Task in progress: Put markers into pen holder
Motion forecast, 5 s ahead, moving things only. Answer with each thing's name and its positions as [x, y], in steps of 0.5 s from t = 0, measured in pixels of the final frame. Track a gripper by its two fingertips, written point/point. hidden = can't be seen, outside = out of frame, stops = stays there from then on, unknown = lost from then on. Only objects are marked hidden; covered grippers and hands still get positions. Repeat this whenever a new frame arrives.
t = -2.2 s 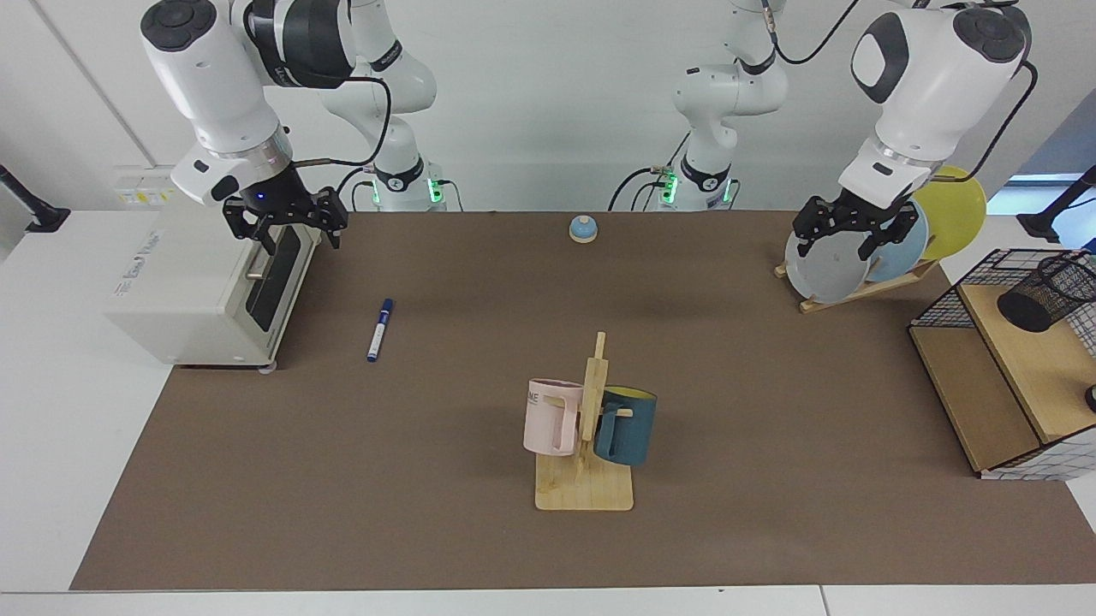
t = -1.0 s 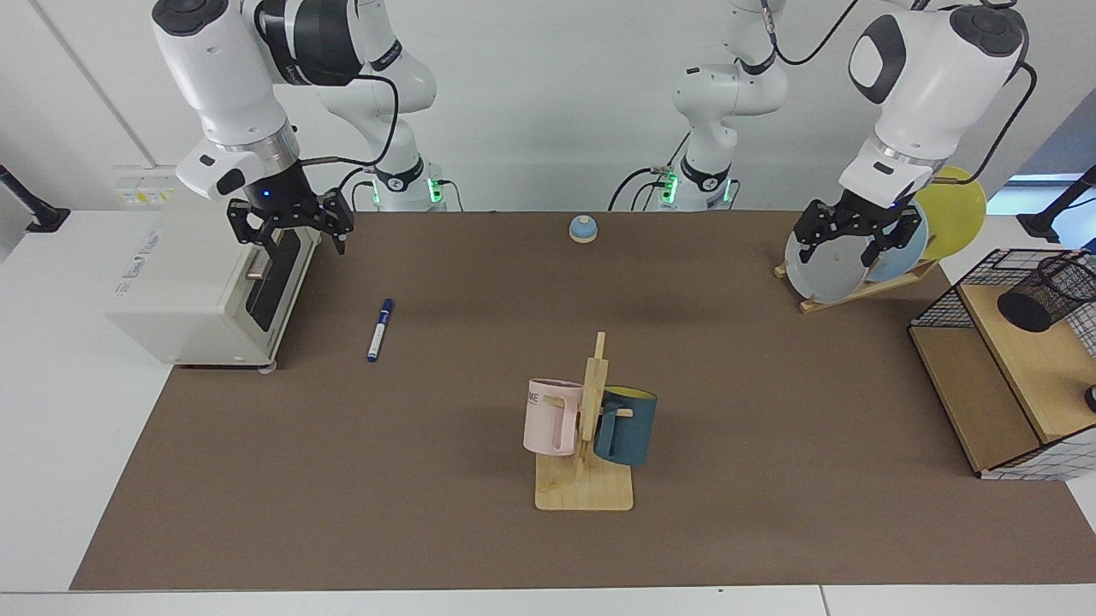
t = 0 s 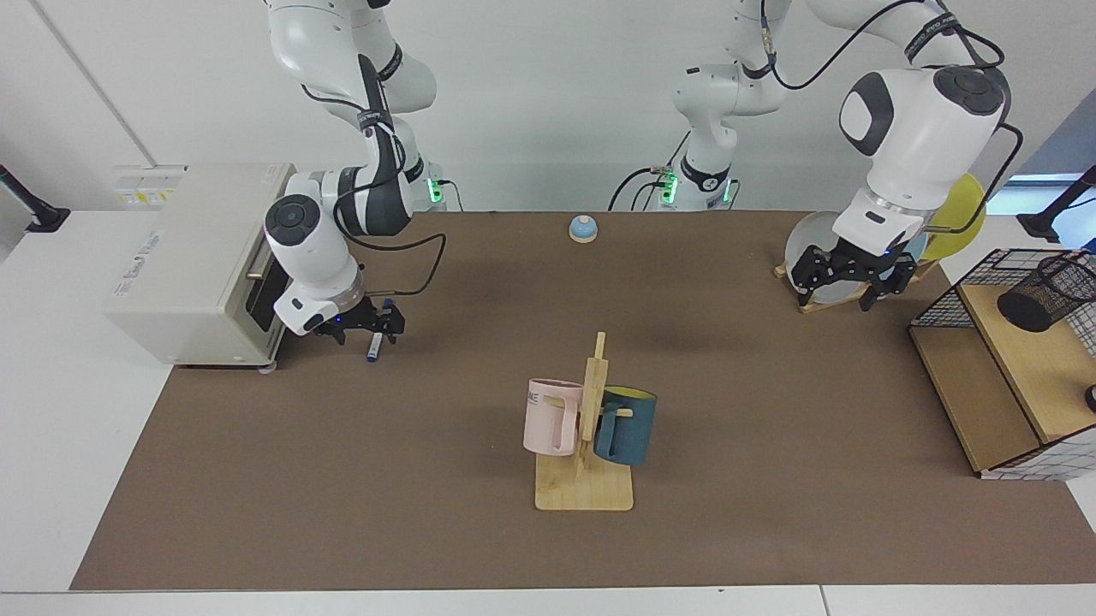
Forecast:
blue and white marker: [378, 330] [378, 330] [378, 330] [380, 329] [396, 320] [466, 287] [559, 267] [619, 257] [633, 256] stops
robot's left gripper: [804, 304]/[862, 308] [789, 324]/[843, 328] [789, 328]/[843, 334] [791, 325]/[846, 344] [793, 316]/[835, 354] [778, 303]/[804, 347] [750, 273]/[778, 316] [682, 256]/[712, 296] [667, 236]/[696, 272] [651, 237]/[672, 266] [661, 251]/[665, 258]
robot's right gripper: [346, 341]/[393, 340] [349, 338]/[393, 340] [353, 340]/[392, 343] [372, 343]/[380, 344] [381, 334]/[388, 336] [455, 297]/[461, 301] [546, 276]/[549, 282] [605, 263]/[606, 270] [616, 264]/[618, 271] stops

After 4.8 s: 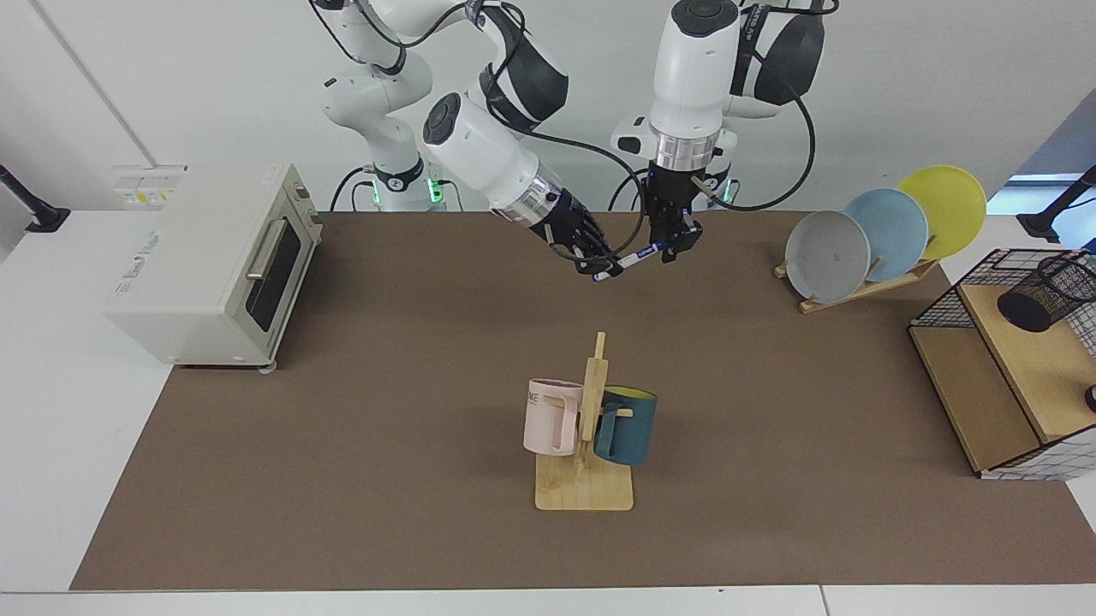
blue and white marker: [635, 257] [637, 257] [646, 259] [709, 270] [808, 276] [933, 257] [1010, 223] hidden [1089, 217] [1084, 234] [1062, 253]
robot's left gripper: [655, 244]/[667, 261] [661, 251]/[665, 257] [664, 252]/[669, 258] [717, 255]/[723, 261] [824, 262]/[833, 267] [974, 233]/[984, 238] [1044, 200]/[1054, 206] outside outside outside outside
robot's right gripper: [617, 265]/[618, 272] [618, 265]/[620, 272] [585, 264]/[600, 290] [462, 291]/[502, 309] [370, 301]/[425, 307] [295, 232]/[357, 234] [275, 219]/[337, 222] [261, 217]/[322, 220] stops

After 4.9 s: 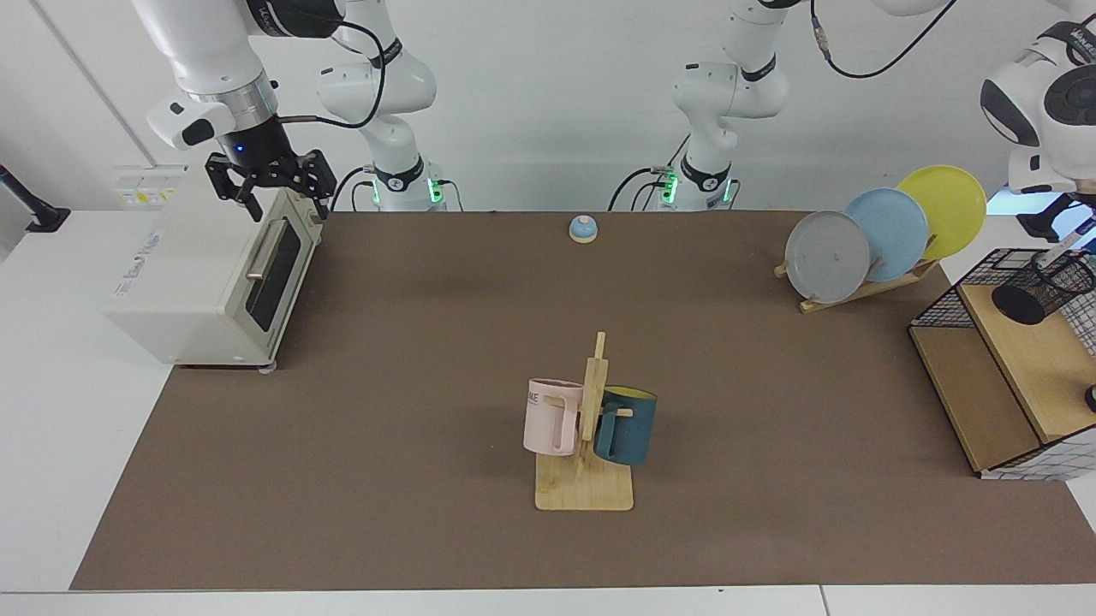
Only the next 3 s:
blue and white marker: [1065, 248] [1052, 269] [1045, 281] stops
robot's left gripper: outside [1077, 201]/outside [977, 239]/[1046, 264] [838, 259]/[902, 276] [831, 259]/[889, 266] [826, 254]/[884, 261] [821, 245]/[880, 249]

